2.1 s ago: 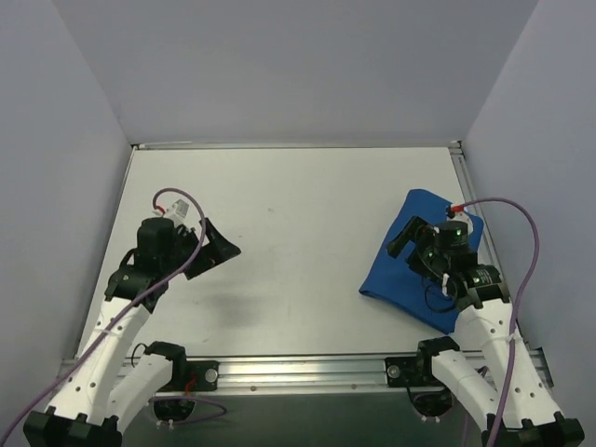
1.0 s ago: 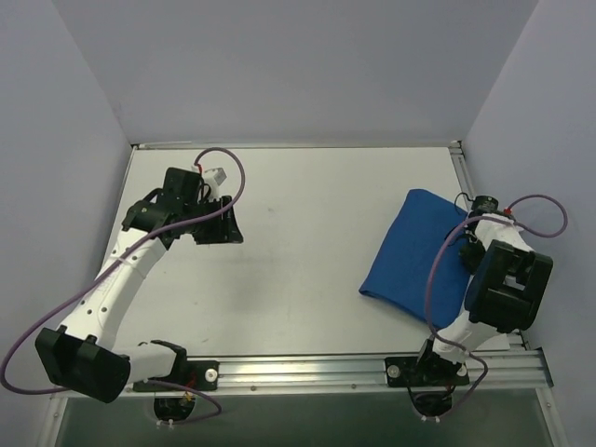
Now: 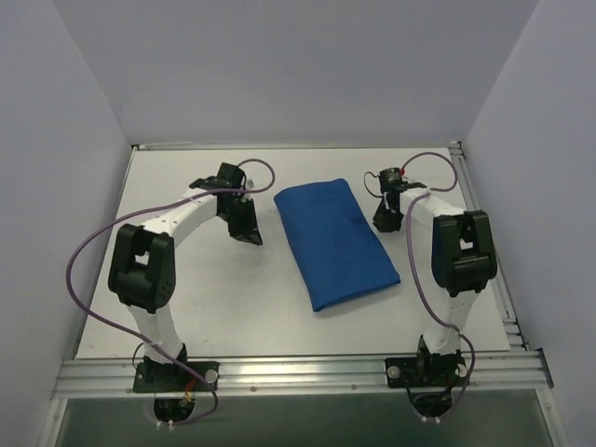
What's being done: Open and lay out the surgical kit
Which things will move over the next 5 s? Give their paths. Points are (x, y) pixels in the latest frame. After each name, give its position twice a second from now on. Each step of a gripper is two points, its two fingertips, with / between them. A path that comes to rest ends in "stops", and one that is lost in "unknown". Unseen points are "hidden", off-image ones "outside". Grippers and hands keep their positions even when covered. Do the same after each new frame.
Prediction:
blue surgical drape: (335, 244) (333, 240) (326, 231) (314, 224) (314, 224) (314, 224) (314, 224) (314, 224) (313, 226) (299, 230) (277, 235)
left gripper: (259, 245)/(263, 242) (280, 227)/(284, 224) (273, 207)/(281, 203) (244, 209)/(264, 202) (243, 216)/(265, 213) (259, 225)/(281, 224) (297, 231)/(311, 228) (328, 241)/(343, 226) (302, 232)/(309, 225) (249, 235)/(257, 230) (196, 248)/(211, 240)
right gripper: (376, 227)/(381, 231) (371, 229)/(376, 232) (358, 223)/(366, 227) (350, 224)/(369, 233) (349, 247)/(368, 256) (353, 255)/(368, 261) (354, 245)/(357, 248) (349, 228)/(353, 232) (341, 206)/(354, 218) (313, 206)/(334, 217) (274, 224)/(300, 225)

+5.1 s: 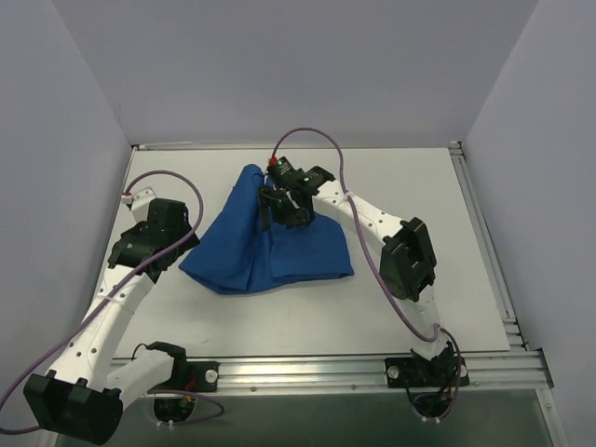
blue surgical drape: (271, 237) (271, 235) (271, 235) (282, 233) (296, 231) (309, 229) (309, 229) (309, 230) (298, 231) (289, 232) (290, 232)
left gripper: (183, 251)/(199, 242) (187, 245)/(212, 236) (181, 239)/(214, 228) (186, 234)/(218, 223) (192, 226)/(222, 217) (197, 218)/(225, 210) (220, 196)/(240, 194) (239, 187)/(248, 186) (195, 191)/(210, 186) (171, 203)/(186, 197) (203, 221)/(207, 219)
right gripper: (264, 229)/(291, 227) (268, 231)/(290, 230) (266, 235)/(279, 234) (303, 228)/(318, 229) (343, 217)/(366, 221) (383, 207)/(414, 213) (372, 204)/(400, 211) (365, 207)/(391, 213) (359, 209)/(385, 215) (356, 213)/(379, 219) (362, 222)/(378, 228)

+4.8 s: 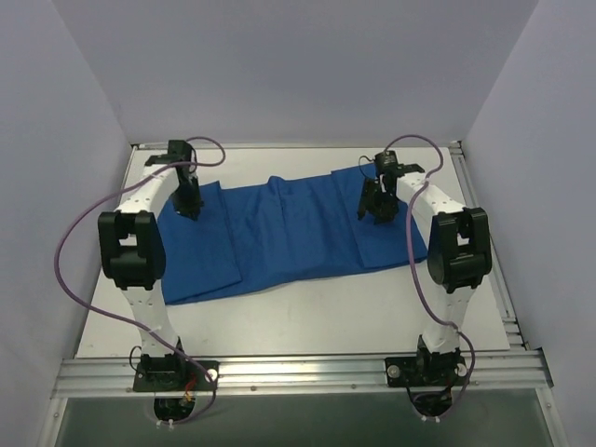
blue surgical drape: (289, 233) (291, 230) (290, 225) (289, 223) (288, 223) (288, 223) (319, 220) (318, 221) (308, 222) (291, 222) (250, 223)
left gripper: (193, 220)/(197, 219) (221, 223)/(225, 221) (209, 214)/(220, 212) (202, 213)/(217, 210) (202, 220)/(218, 218) (202, 221)/(218, 219) (204, 222)/(223, 220) (216, 223)/(231, 221) (213, 220)/(223, 220) (167, 211)/(172, 209) (140, 209)/(146, 207)
right gripper: (359, 219)/(376, 223) (367, 229)/(383, 237) (353, 222)/(375, 227) (346, 222)/(366, 224) (346, 228)/(357, 229) (357, 228)/(362, 228) (447, 211)/(452, 213) (426, 202)/(442, 207) (391, 197)/(418, 204) (380, 197)/(407, 203) (358, 211)/(383, 214)

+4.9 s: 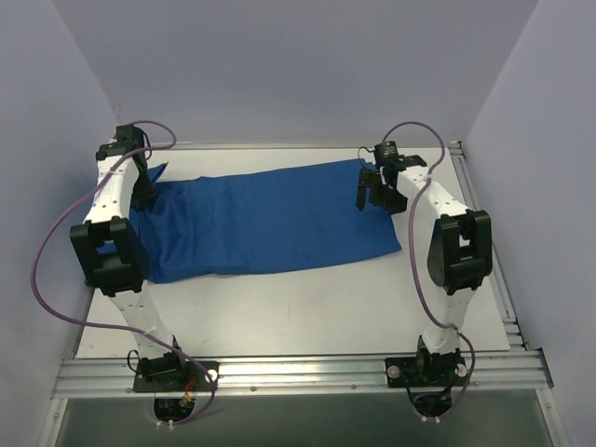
blue surgical drape: (250, 223) (250, 223) (255, 223) (275, 225) (280, 225) (289, 224) (293, 223) (297, 223) (298, 222) (310, 222) (314, 222)
left gripper: (139, 208)/(143, 206) (146, 215)/(163, 213) (148, 213)/(171, 211) (153, 208)/(178, 202) (178, 207)/(202, 204) (190, 193)/(209, 192) (197, 190)/(212, 190) (203, 192)/(210, 191) (168, 182)/(173, 180) (101, 165)/(136, 166) (139, 209)/(172, 206)
right gripper: (359, 210)/(387, 213) (352, 219)/(360, 221) (376, 216)/(381, 217) (383, 208)/(387, 210) (381, 210)/(385, 211) (396, 209)/(400, 210) (402, 209)/(406, 210) (406, 209)/(411, 210) (412, 209)/(417, 210) (427, 211)/(434, 214) (411, 217)/(425, 220)

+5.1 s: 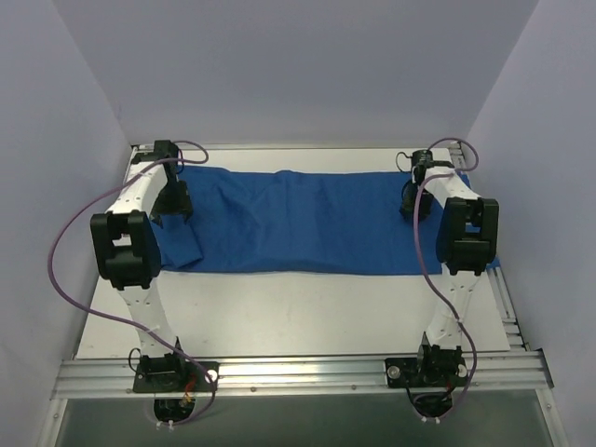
blue surgical drape: (314, 222) (314, 222) (314, 222) (314, 222) (311, 222) (298, 222) stops
left gripper: (159, 225)/(187, 222) (157, 252)/(185, 242) (162, 267)/(182, 256) (171, 261)/(180, 257) (126, 233)/(131, 231) (90, 224)/(133, 200) (147, 226)/(167, 228) (163, 233)/(184, 227) (167, 228)/(186, 222) (174, 225)/(191, 217) (184, 219)/(201, 211)
right gripper: (404, 219)/(420, 222) (394, 222)/(416, 227) (393, 222)/(416, 227) (393, 222)/(416, 227) (395, 224)/(416, 229) (395, 223)/(415, 228) (398, 226)/(414, 231) (409, 217)/(425, 222) (402, 194)/(429, 203) (409, 162)/(430, 169) (414, 161)/(434, 169)

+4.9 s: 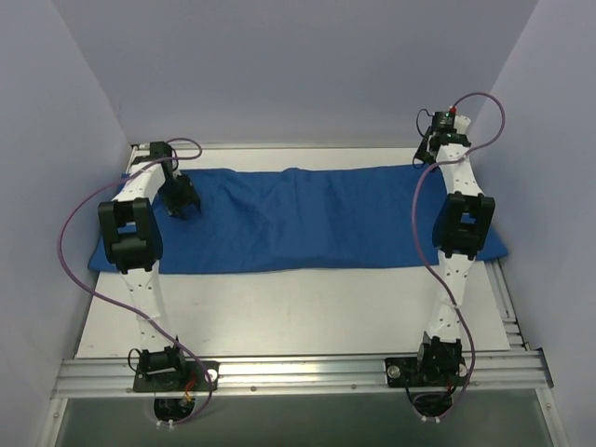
left gripper: (183, 219)/(200, 211) (190, 220)/(206, 210) (197, 212)/(213, 203) (200, 209)/(216, 200) (201, 212)/(217, 204) (202, 218)/(219, 209) stops
right gripper: (416, 160)/(436, 169) (399, 169)/(420, 174) (376, 158)/(398, 165) (323, 159)/(345, 164) (290, 167)/(313, 171) (289, 177)/(311, 180) (286, 180)/(307, 181) (281, 175)/(304, 176) (283, 178)/(302, 179) (285, 180)/(301, 180) (289, 180)/(297, 181)

